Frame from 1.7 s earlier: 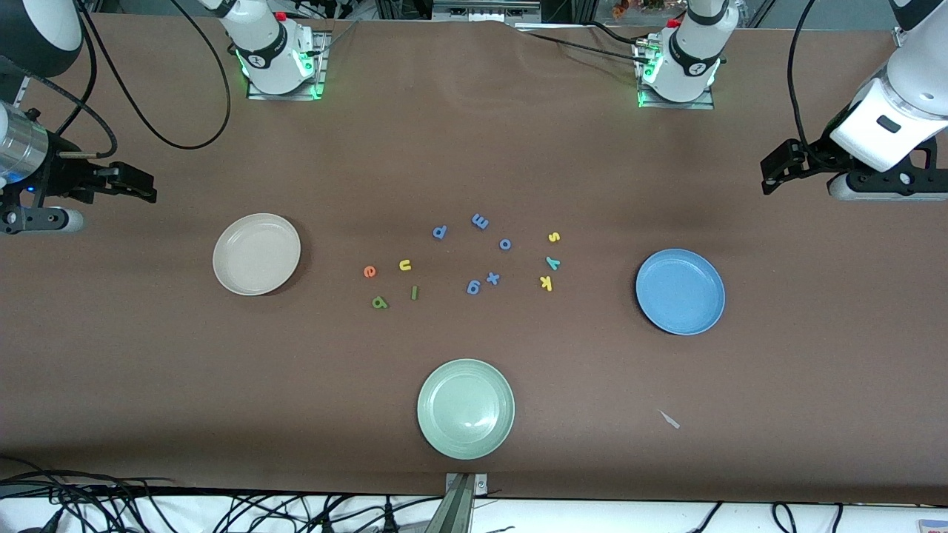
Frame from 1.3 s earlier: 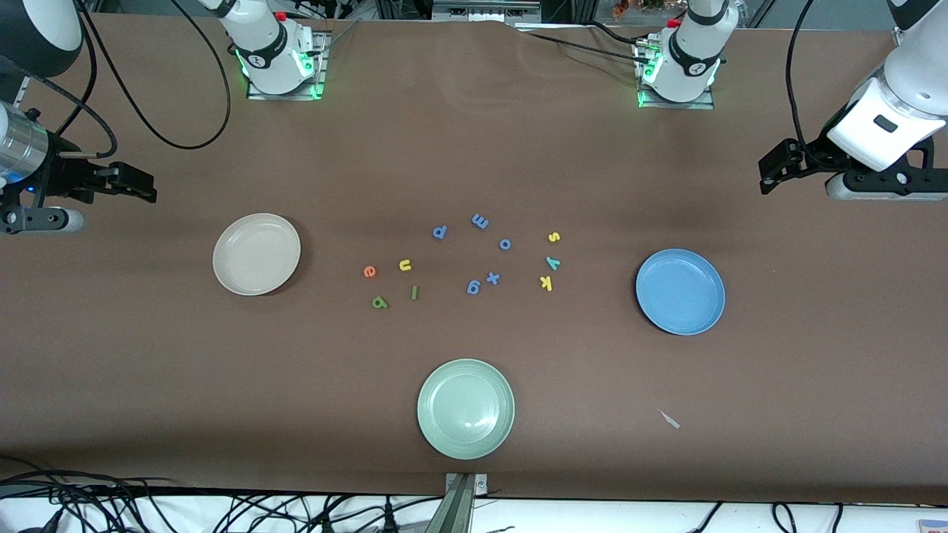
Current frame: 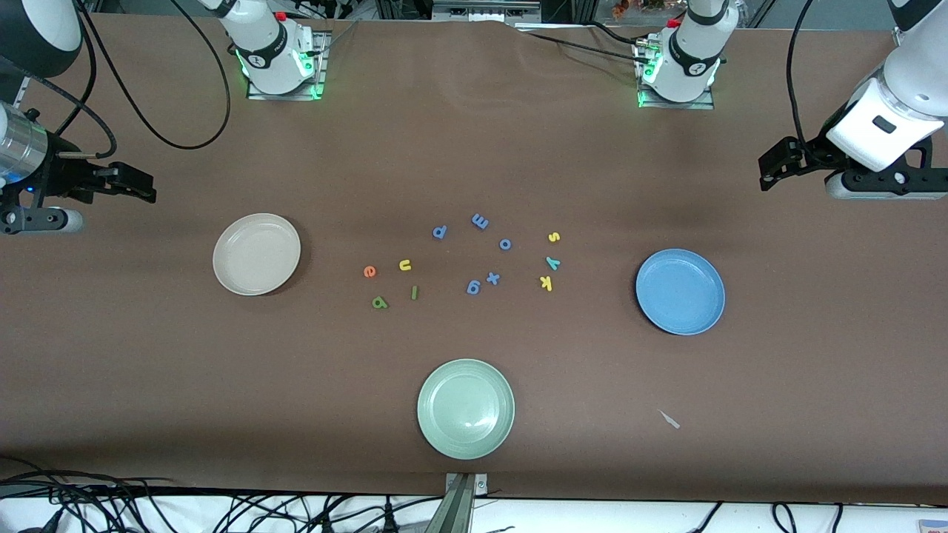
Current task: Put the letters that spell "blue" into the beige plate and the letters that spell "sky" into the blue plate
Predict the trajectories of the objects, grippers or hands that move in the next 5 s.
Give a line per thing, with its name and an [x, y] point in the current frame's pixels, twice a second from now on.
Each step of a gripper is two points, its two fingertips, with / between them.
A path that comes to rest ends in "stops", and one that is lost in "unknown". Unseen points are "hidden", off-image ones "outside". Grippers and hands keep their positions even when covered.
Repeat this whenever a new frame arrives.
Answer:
robot's left gripper: [762, 184]/[820, 183] [764, 184]/[822, 183] [761, 185]/[819, 184] [736, 196]/[790, 196] [704, 215]/[756, 218] [647, 263]/[695, 265] [574, 283]/[616, 280] [547, 278]/[587, 277] [531, 277]/[565, 277] [536, 279]/[553, 278] [556, 284]/[567, 283]
robot's right gripper: [95, 198]/[152, 198] [95, 198]/[152, 198] [95, 198]/[152, 198] [95, 201]/[152, 200] [154, 238]/[207, 233] [248, 279]/[293, 272] [300, 287]/[343, 286] [332, 281]/[372, 281] [346, 274]/[384, 274] [351, 270]/[380, 270] [354, 271]/[378, 271]

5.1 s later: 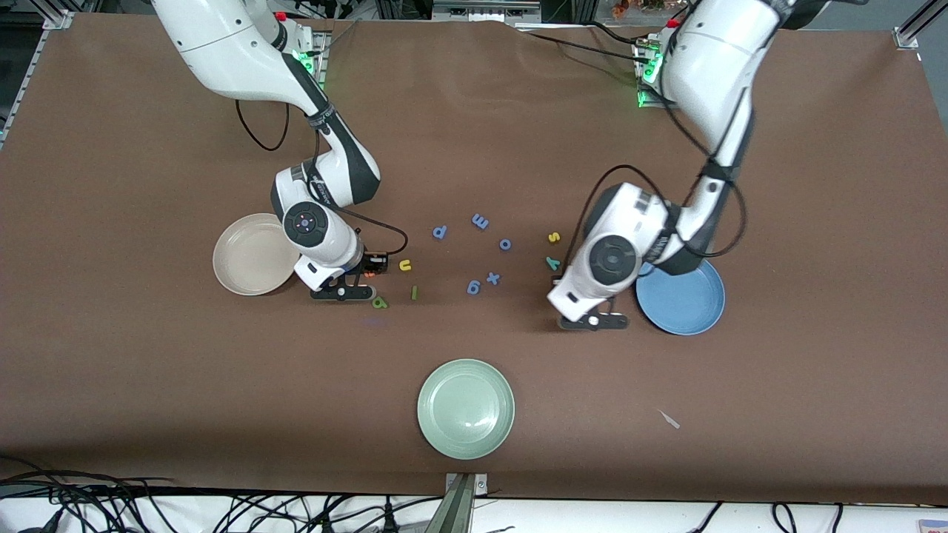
orange letter e: [369, 271] [369, 271] [369, 271] hidden hidden hidden hidden hidden [267, 265] stops
robot's left gripper: [572, 285]/[582, 285] [650, 285]/[661, 286] [651, 279]/[670, 281] [620, 280]/[660, 283] [589, 278]/[630, 278] stops
robot's right gripper: [355, 271]/[377, 271] [358, 272]/[374, 272] [359, 277]/[370, 277] [315, 276]/[327, 275] [257, 263]/[270, 261] [253, 271]/[293, 268] [311, 281]/[351, 280] [348, 295]/[387, 290] [352, 305]/[388, 290] [356, 310]/[389, 292] [361, 308]/[388, 294]

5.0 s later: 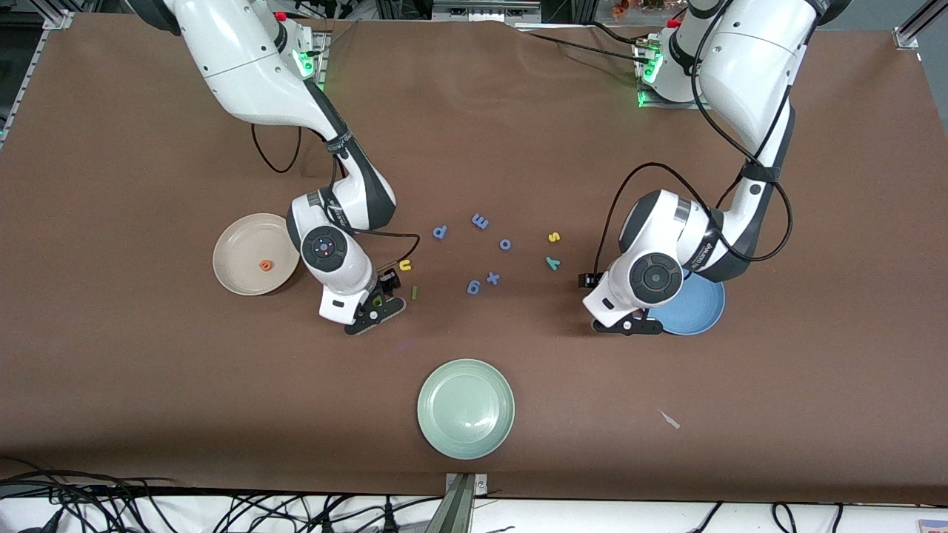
green letter b: [379, 302] [379, 302] [379, 302] hidden hidden hidden hidden hidden hidden [261, 280] [261, 280]
robot's left gripper: [591, 280]/[632, 280] [591, 280]/[632, 280] [591, 280]/[632, 280] [589, 281]/[630, 281] [571, 281]/[611, 281] [557, 279]/[595, 270] [535, 276]/[566, 255] [536, 273]/[566, 252] [539, 267]/[560, 252] [543, 264]/[550, 259] [559, 267]/[562, 264]
robot's right gripper: [361, 308]/[388, 294] [366, 308]/[387, 297] [370, 309]/[386, 301] [376, 308]/[386, 303] [372, 309]/[382, 304] [316, 312]/[327, 307] [270, 288]/[281, 283] [244, 267]/[269, 259] [284, 270]/[323, 266] [347, 272]/[386, 272] [381, 271]/[418, 271]

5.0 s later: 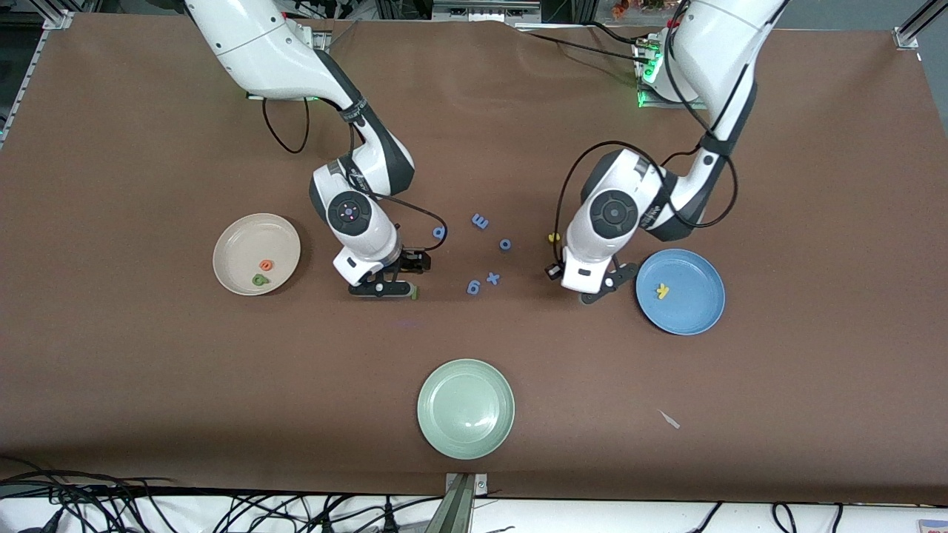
yellow letter u: hidden [404, 265] hidden hidden hidden hidden hidden [273, 256] stops
robot's left gripper: [562, 268]/[566, 265] [636, 282]/[641, 280] [662, 285]/[682, 279] [578, 263]/[616, 253] [538, 244]/[573, 233] [528, 234]/[559, 226] [533, 232]/[558, 226] [537, 232]/[554, 228] [545, 238]/[560, 234] [548, 238]/[559, 236] [609, 255]/[621, 252]
robot's right gripper: [382, 271]/[419, 271] [391, 267]/[418, 267] [398, 268]/[410, 268] [353, 271]/[365, 271] [276, 262]/[288, 261] [259, 252]/[275, 251] [280, 265]/[320, 263] [340, 287]/[380, 289] [380, 292]/[419, 295] [390, 294]/[426, 295] [406, 296]/[416, 296]

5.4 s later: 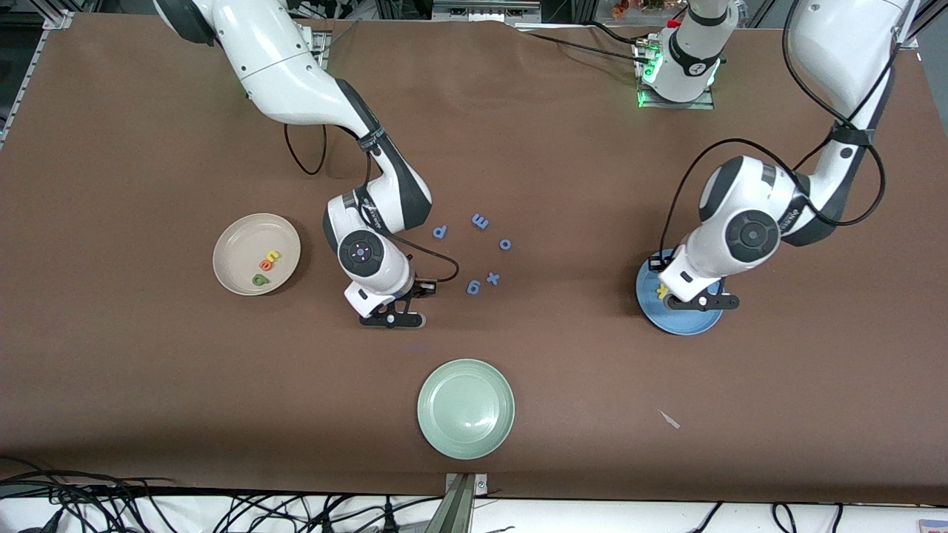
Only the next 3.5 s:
robot's left gripper: [661, 266]/[674, 265] [672, 265]/[699, 267] [707, 259]/[760, 260] [742, 237]/[798, 234] [745, 207]/[800, 203] [738, 207]/[794, 203] stops
robot's right gripper: [412, 294]/[415, 294] [360, 293]/[364, 293] [299, 276]/[303, 275] [264, 254]/[272, 252] [247, 253]/[286, 248] [209, 228]/[257, 223] [176, 220]/[230, 211] [85, 205]/[144, 202]

